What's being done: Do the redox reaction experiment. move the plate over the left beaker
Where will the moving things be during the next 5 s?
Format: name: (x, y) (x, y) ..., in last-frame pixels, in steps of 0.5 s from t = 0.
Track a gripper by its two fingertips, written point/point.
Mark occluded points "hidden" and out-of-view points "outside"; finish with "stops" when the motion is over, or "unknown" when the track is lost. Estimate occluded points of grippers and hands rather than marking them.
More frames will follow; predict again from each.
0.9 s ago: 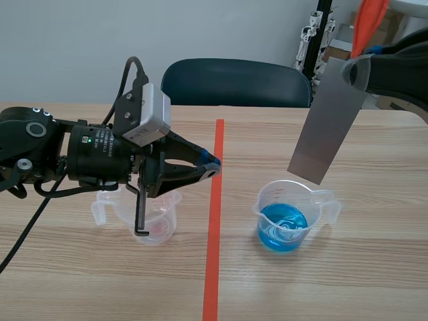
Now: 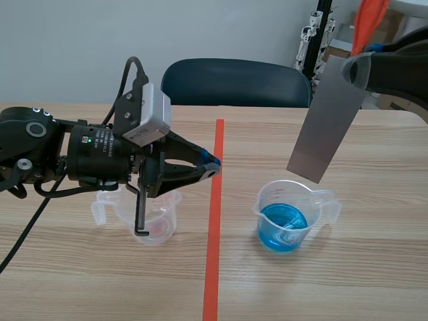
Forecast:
metal plate with red ribbon: (329, 116) (328, 114) (322, 109) (310, 100) (274, 90) (206, 90) (136, 99) (125, 141) (118, 135) (114, 129) (112, 129)
robot's left gripper: (216, 170)/(216, 170) (216, 170)/(216, 170) (216, 170)/(216, 170) (183, 173)/(183, 173) (109, 180)/(109, 180) (46, 194)/(65, 246) (13, 236)/(64, 282) (41, 259)/(102, 280) (40, 286)/(99, 306) (5, 278)/(67, 292) (7, 266)/(71, 297)
robot's right gripper: (355, 64)/(356, 63) (355, 63)/(355, 62) (342, 58)/(343, 58) (326, 47)/(327, 47) (286, 37)/(286, 37) (210, 42)/(211, 41) (127, 44)/(128, 43) (121, 102)/(122, 101) (110, 90)/(111, 89) (104, 87)/(105, 87) (103, 87)/(104, 86)

